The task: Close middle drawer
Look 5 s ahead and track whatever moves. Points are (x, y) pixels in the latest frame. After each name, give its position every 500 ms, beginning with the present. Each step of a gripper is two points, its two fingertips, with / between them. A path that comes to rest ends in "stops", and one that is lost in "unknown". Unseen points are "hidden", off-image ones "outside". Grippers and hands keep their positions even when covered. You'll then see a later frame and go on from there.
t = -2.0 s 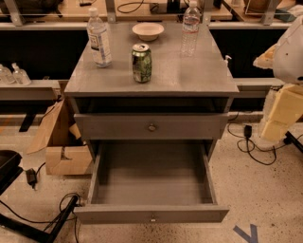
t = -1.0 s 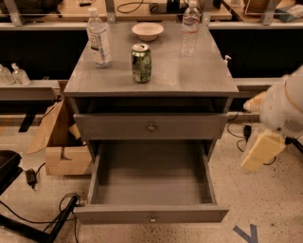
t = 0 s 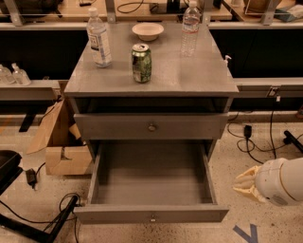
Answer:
gray wooden drawer: (152, 181) (152, 181) (152, 181) (152, 181) (152, 181) (152, 181) (152, 181) (153, 176) (152, 174) (153, 166) (152, 164)
robot gripper: (234, 180)/(233, 188) (233, 183)/(232, 191) (225, 195)/(224, 201) (214, 211)/(213, 215) (205, 220)/(204, 225) (196, 223)/(196, 228) (188, 220)/(187, 223) (186, 214)/(186, 218) (185, 210)/(185, 214) (182, 202)/(182, 206) (179, 196)/(180, 199)

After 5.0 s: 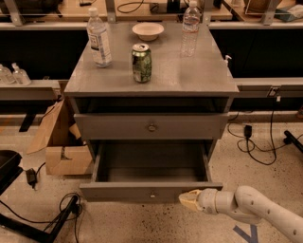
gray wooden drawer: (152, 164) (152, 164) (152, 164) (152, 164) (152, 162) (152, 160) (152, 156) (152, 153) (153, 150) (153, 150) (153, 148)
robot gripper: (179, 196)/(180, 199) (179, 197)/(180, 201) (179, 202)/(179, 206) (179, 204)/(179, 208) (178, 199)/(178, 202) (177, 193)/(178, 197) (178, 189)/(179, 193) (178, 185)/(179, 189) (178, 180)/(178, 184) (178, 179)/(179, 183) (178, 175)/(179, 179)

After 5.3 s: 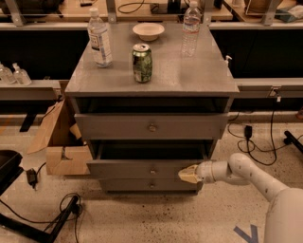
gray wooden drawer: (152, 147) (152, 145) (152, 140) stops
robot gripper: (178, 173)/(179, 176) (179, 170)/(180, 173) (179, 167)/(181, 170) (178, 167)/(179, 170) (179, 162)/(175, 177) (181, 174)/(180, 180) (193, 182)/(193, 186) (209, 186)/(209, 191) (214, 187)/(213, 190) (218, 181)/(218, 185) (231, 163)/(231, 168)

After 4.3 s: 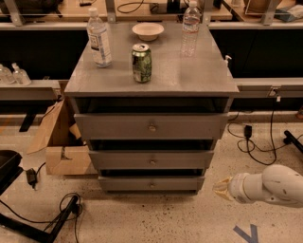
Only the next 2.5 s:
robot gripper: (214, 187)/(213, 190) (227, 169)/(227, 173) (240, 151)/(240, 156) (252, 136)/(253, 142) (263, 129)/(263, 135) (273, 121)/(273, 127)

